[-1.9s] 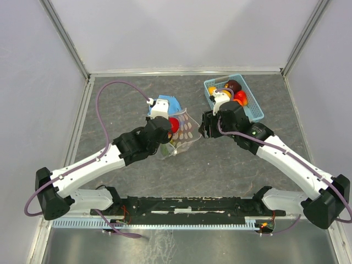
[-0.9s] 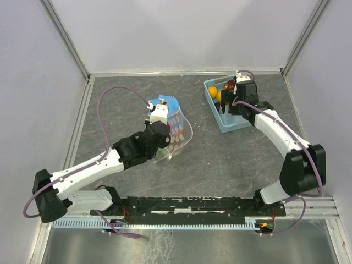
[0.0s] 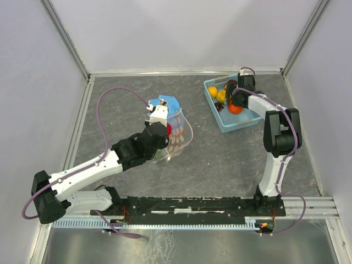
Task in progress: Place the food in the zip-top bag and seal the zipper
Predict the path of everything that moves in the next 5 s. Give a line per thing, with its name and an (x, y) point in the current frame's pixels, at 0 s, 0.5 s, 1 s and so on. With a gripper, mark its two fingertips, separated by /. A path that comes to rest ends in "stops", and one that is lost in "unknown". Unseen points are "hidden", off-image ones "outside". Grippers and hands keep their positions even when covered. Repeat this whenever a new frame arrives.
orange fruit: (235, 107) (234, 108) (235, 109) (232, 111) (217, 114) (204, 122) (190, 129) (182, 134) (176, 139) (169, 145) (170, 145)
robot's left gripper: (163, 129)/(163, 129) (163, 130)/(163, 130) (163, 131)/(163, 131) (166, 131)/(166, 131) (167, 132)/(167, 132) (168, 132)/(168, 132) (170, 133)/(170, 133) stops
robot's right gripper: (227, 103)/(243, 104) (227, 106)/(241, 107) (228, 109)/(242, 110) (225, 109)/(239, 110) (208, 112)/(223, 110) (191, 125)/(203, 119) (173, 136)/(184, 128) (175, 138)/(186, 131) (175, 139)/(188, 131) (184, 136)/(197, 129) (189, 136)/(199, 132)

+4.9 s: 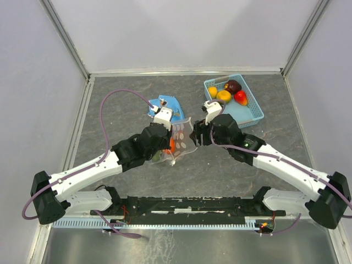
large yellow fruit: (223, 97) (223, 97) (223, 97) hidden hidden hidden (223, 97) (223, 97) (225, 100) (225, 105) (225, 110)
green and orange mango: (156, 154) (163, 148) (156, 154) stops
robot's left gripper: (171, 134)/(171, 134) (168, 132)/(168, 132) (161, 129)/(161, 129) (161, 131)/(161, 131) (159, 131)/(159, 131) (159, 130)/(159, 130) (160, 130)/(160, 130) (160, 130)/(160, 130) (160, 130)/(160, 130) (162, 131)/(162, 131) (163, 131)/(163, 131)
robot's right gripper: (190, 135)/(202, 130) (192, 124)/(192, 124) (190, 120)/(190, 120) (185, 124)/(191, 121) (199, 110)/(209, 105) (216, 99)/(229, 98) (218, 97)/(233, 100) (217, 95)/(231, 98) (218, 99)/(232, 102) (224, 102)/(238, 105) (221, 106)/(236, 107)

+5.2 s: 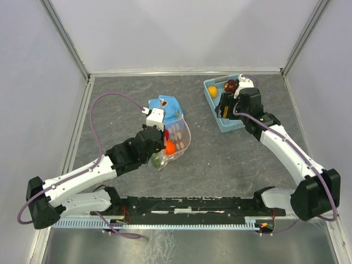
clear dotted zip-top bag: (171, 141) (171, 141) (171, 141) (169, 143) (168, 146) (166, 146) (168, 143) (170, 140) (173, 137) (175, 133) (171, 135)
orange fruit: (169, 147) (169, 147) (169, 147) (169, 148) (167, 148) (165, 149) (167, 147) (170, 145) (172, 143) (174, 141) (168, 141)
large yellow fruit: (225, 111) (207, 118) (188, 127) (177, 136) (176, 130) (175, 128) (176, 130) (177, 132) (179, 135) (180, 137) (175, 139)
bright red apple: (162, 134) (162, 134) (162, 134) (162, 134) hidden hidden hidden hidden hidden (174, 125) (168, 127)
green and orange mango: (156, 157) (156, 157) (156, 157) (157, 158) (158, 160) (159, 162) (162, 158) (164, 154) (167, 150) (169, 146) (161, 148)
robot's right gripper: (217, 109)/(233, 109) (199, 121)/(214, 117) (181, 136)/(192, 125) (171, 143)/(182, 132) (169, 131)/(183, 125) (165, 128)/(180, 126) (159, 125)/(173, 127) (169, 125)/(185, 122) (184, 130)/(193, 127) (183, 121)/(183, 121) (194, 115)/(194, 115)

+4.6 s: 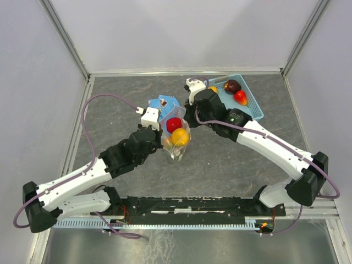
clear dotted zip-top bag: (175, 133) (169, 135) (163, 138) (157, 135) (153, 135) (152, 135) (152, 135) (152, 135) (154, 137) (157, 139) (158, 139)
orange fruit: (175, 140) (166, 141) (158, 142) (152, 139) (150, 140) (150, 140) (150, 140) (150, 140) (152, 141) (156, 144) (156, 145)
large yellow fruit: (180, 137) (173, 140) (167, 142) (160, 138) (157, 140) (156, 140) (156, 140) (156, 140) (158, 142) (161, 146) (162, 146)
bright red apple: (174, 125) (166, 128) (157, 131) (152, 126) (151, 126) (151, 126) (151, 126) (151, 126) (153, 127) (159, 130) (160, 130)
green and orange mango: (170, 145) (158, 149) (146, 152) (139, 146) (136, 145) (135, 145) (135, 145) (136, 145) (137, 146) (142, 147) (142, 147)
robot's left gripper: (162, 130)/(162, 130) (160, 126)/(160, 126) (151, 126)/(151, 126) (145, 122)/(145, 122) (142, 121)/(142, 121) (143, 122)/(143, 122) (144, 122)/(144, 122) (145, 122)/(145, 122) (147, 123)/(147, 123) (152, 126)/(152, 126) (152, 126)/(152, 126)
robot's right gripper: (185, 117)/(185, 117) (193, 115)/(193, 115) (182, 121)/(187, 118) (199, 108)/(208, 103) (216, 97)/(229, 91) (222, 94)/(235, 85) (224, 90)/(236, 81) (225, 92)/(236, 83) (224, 97)/(237, 90) (225, 97)/(240, 92) (203, 110)/(219, 102)

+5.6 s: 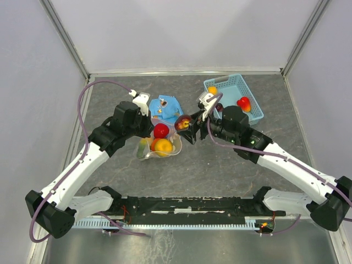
clear dotted zip-top bag: (158, 140) (157, 140) (155, 141) (154, 142) (154, 143) (155, 143) (157, 142) (159, 140) (161, 138) (167, 136) (169, 136)
large yellow fruit: (163, 147) (163, 147) (163, 146) (163, 144) (166, 143) (166, 143) (164, 144) (164, 144) (166, 143) (172, 142) (175, 142)
dark maroon apple: (184, 123) (172, 128) (162, 132) (162, 131) (161, 127) (160, 127) (159, 129) (159, 129) (160, 128) (167, 129) (169, 131)
bright red apple: (161, 131) (160, 130) (158, 129) hidden hidden hidden hidden hidden hidden (172, 131) (174, 132)
green and orange mango: (142, 148) (142, 149) (142, 149) (143, 151) (145, 154) (145, 154) (145, 154) (145, 153) (148, 153) (166, 155) (169, 156)
robot's left gripper: (154, 127)/(154, 127) (154, 127)/(154, 127) (155, 128)/(155, 128) (156, 129)/(156, 129) (157, 130)/(157, 130) (157, 130)/(157, 130) (156, 129)/(156, 129) (155, 129)/(155, 129) (152, 128)/(152, 128) (142, 124)/(146, 125) (147, 132)/(152, 133)
robot's right gripper: (178, 131)/(188, 118) (158, 143)/(165, 127) (156, 140)/(164, 125) (156, 137)/(166, 123) (155, 133)/(165, 120) (154, 135)/(165, 121) (162, 133)/(174, 118) (178, 132)/(188, 124) (178, 122)/(178, 122) (175, 115)/(175, 115) (174, 117)/(174, 117)

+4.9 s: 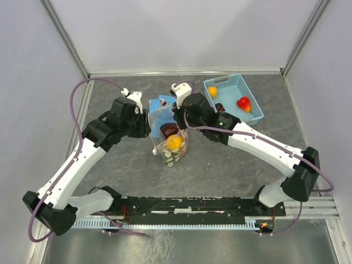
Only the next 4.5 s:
clear dotted zip-top bag: (169, 136) (168, 136) (164, 134) (160, 132) (156, 131) (153, 132) stops
large yellow fruit: (174, 142) (173, 142) (167, 139) (161, 138) (155, 139) (152, 141) stops
dark maroon apple: (169, 130) (167, 131) (159, 129) (153, 127) (150, 125) stops
bright red apple: (174, 132) (172, 130) (167, 128) (163, 126) (161, 126) stops
green and orange mango: (169, 156) (166, 154) (157, 151) (148, 148) (141, 142) (138, 140) stops
robot's left gripper: (143, 130)/(150, 130) (152, 135)/(152, 135) (146, 120)/(146, 120) (140, 122)/(140, 122) stops
robot's right gripper: (174, 116)/(174, 116) (174, 117)/(174, 117) (181, 111)/(181, 111) (181, 115)/(181, 115) (179, 117)/(188, 111) (209, 97)/(223, 92) (229, 102)/(243, 99) (235, 103)/(248, 98) (236, 105)/(249, 100) (234, 105)/(246, 101)

